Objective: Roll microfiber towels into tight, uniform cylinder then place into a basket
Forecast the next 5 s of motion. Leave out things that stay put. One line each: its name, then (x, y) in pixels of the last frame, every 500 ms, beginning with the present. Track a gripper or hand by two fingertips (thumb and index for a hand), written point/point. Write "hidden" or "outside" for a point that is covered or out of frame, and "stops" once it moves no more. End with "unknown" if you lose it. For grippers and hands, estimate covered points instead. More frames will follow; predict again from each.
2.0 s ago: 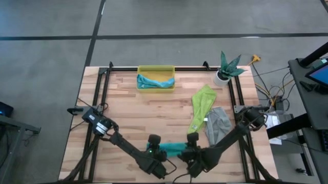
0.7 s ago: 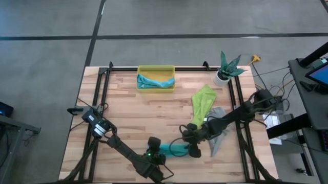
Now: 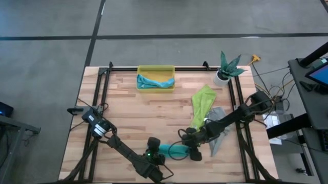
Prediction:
robot's left gripper: (157, 145)/(157, 145) (157, 145)/(157, 145) (157, 145)/(157, 145) (156, 148)/(156, 148) (157, 152)/(155, 156) (156, 141)/(154, 150) (154, 144)/(155, 149) (158, 153)/(159, 159) (159, 155)/(160, 158) (159, 155)/(159, 155) (158, 153)/(158, 153)
robot's right gripper: (186, 153)/(186, 148) (189, 148)/(189, 148) (191, 142)/(191, 142) (190, 140)/(190, 140) (190, 140)/(190, 140) (192, 143)/(192, 143) (192, 143)/(192, 143) (191, 144)/(191, 144) (191, 144)/(191, 144) (192, 142)/(192, 142) (191, 139)/(191, 139)

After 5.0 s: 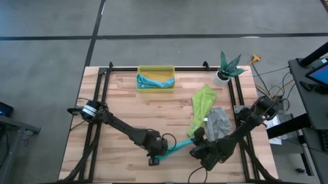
teal microfiber towel: (174, 149) (174, 146) (175, 142) (174, 140) (173, 140) (172, 141) (170, 142) (168, 143) (166, 143) (163, 143) (161, 142)
robot's left gripper: (158, 153)/(158, 153) (158, 153)/(158, 153) (158, 148)/(158, 148) (159, 148)/(159, 148) (156, 146)/(156, 146) (151, 145)/(151, 145) (151, 145)/(151, 145) (150, 147)/(150, 147) (151, 147)/(151, 147) (145, 144)/(145, 144) (143, 142)/(143, 143)
robot's right gripper: (191, 140)/(191, 140) (189, 136)/(189, 136) (188, 130)/(188, 130) (189, 131)/(189, 130) (186, 134)/(185, 128) (182, 140)/(181, 135) (175, 140)/(173, 131) (169, 142)/(167, 133) (165, 148)/(163, 139) (167, 146)/(166, 144) (168, 148)/(168, 148)

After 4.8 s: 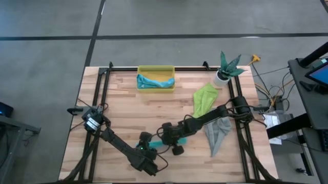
teal microfiber towel: (161, 144) (161, 139) (161, 127) (159, 105) (159, 94) (159, 87) (159, 80) (159, 76) (159, 73) stops
human hand: outside outside outside outside outside outside (177, 180)/(178, 174) (178, 178)/(180, 171) (180, 174)/(183, 166) (181, 169)/(186, 160) (177, 169)/(178, 160)
robot's left gripper: (144, 143)/(144, 143) (135, 136)/(134, 137) (139, 127)/(140, 128) (138, 121)/(139, 122) (133, 100)/(134, 101) (124, 80)/(126, 80) stops
robot's right gripper: (167, 147)/(167, 147) (170, 145)/(170, 145) (163, 121)/(163, 121) (158, 104)/(158, 104) (152, 85)/(152, 85) (158, 73)/(158, 73) (161, 81)/(161, 81) (151, 67)/(151, 66) (154, 70)/(154, 69) (161, 73)/(161, 72) (160, 74)/(160, 72)

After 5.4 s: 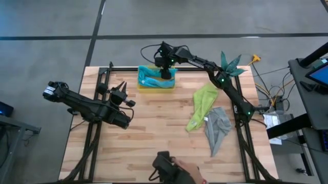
human hand: (174, 168)/(173, 159) (182, 174)/(184, 166) (192, 183)/(196, 178) outside outside outside outside outside outside outside outside
robot's left gripper: (125, 81)/(126, 82) (125, 81)/(126, 82) (125, 83)/(126, 83) (125, 82)/(126, 83) (162, 110)/(163, 111) (168, 116)/(168, 117) stops
robot's right gripper: (159, 73)/(159, 68) (168, 73)/(169, 67) (181, 84)/(182, 79) (187, 90)/(189, 85) (192, 107)/(193, 101) (193, 118)/(195, 111) (189, 120)/(190, 113) (187, 118)/(190, 111) (189, 116)/(192, 110) stops

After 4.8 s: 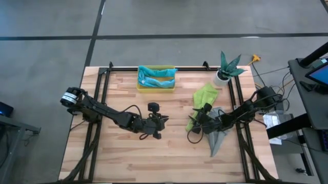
robot's right gripper: (189, 116)/(192, 110) (189, 116)/(192, 110) (187, 118)/(190, 111) (184, 117)/(186, 109) (193, 112)/(196, 105) (193, 117)/(196, 110) (197, 122)/(198, 116) (195, 124)/(195, 118) (193, 129)/(193, 123) (187, 129)/(187, 125) (187, 124)/(187, 124)

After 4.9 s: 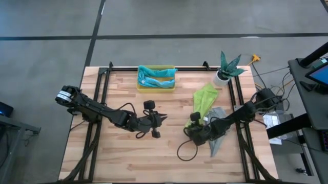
green microfiber towel: (202, 106) (197, 110) (193, 113) (193, 113) (193, 113) (193, 113) (193, 113) (191, 115) (188, 118) (185, 121) (182, 123)
robot's left gripper: (167, 114)/(167, 116) (173, 124)/(173, 125) (178, 119)/(178, 120) (178, 118)/(179, 126) (181, 121)/(183, 130) (183, 116)/(184, 124) (183, 117)/(184, 122) (183, 119)/(183, 119) (179, 120)/(179, 120) (177, 125)/(177, 125) (172, 126)/(172, 126)
robot's right gripper: (188, 126)/(188, 126) (180, 123)/(180, 123) (181, 123)/(181, 123) (184, 121)/(184, 121) (184, 121)/(184, 121) (184, 121)/(184, 121) (184, 121)/(184, 121) (184, 121)/(184, 121) (183, 123)/(185, 119) (185, 121)/(186, 117) (187, 121)/(187, 119)

